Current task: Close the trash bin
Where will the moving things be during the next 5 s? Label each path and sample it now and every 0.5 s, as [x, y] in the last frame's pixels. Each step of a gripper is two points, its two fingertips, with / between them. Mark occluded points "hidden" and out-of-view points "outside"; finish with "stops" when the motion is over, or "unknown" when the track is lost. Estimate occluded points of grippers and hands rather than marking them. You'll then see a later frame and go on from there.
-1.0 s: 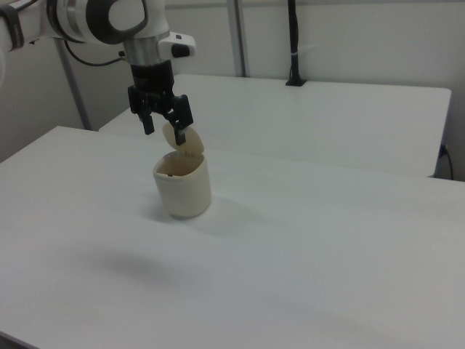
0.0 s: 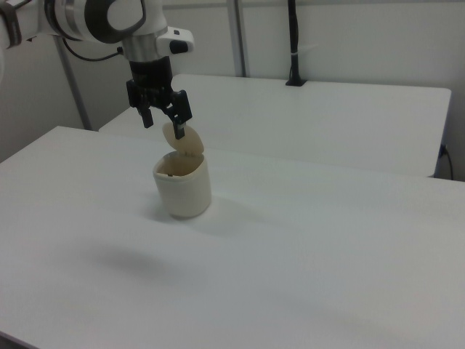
cream trash bin lid: [183, 139] [183, 139] [183, 139] [183, 139] [183, 139] [183, 139] [182, 145] [181, 156] [179, 164] stops
gripper: [181, 137]/[152, 127] [181, 138]/[158, 129] [183, 132]/[182, 132] [195, 124]/[195, 124] [197, 109]/[197, 109] [185, 116]/[185, 115] [180, 133]/[180, 133] [177, 147]/[177, 147] [174, 165]/[174, 165] [174, 165]/[173, 164] [158, 162]/[154, 161]

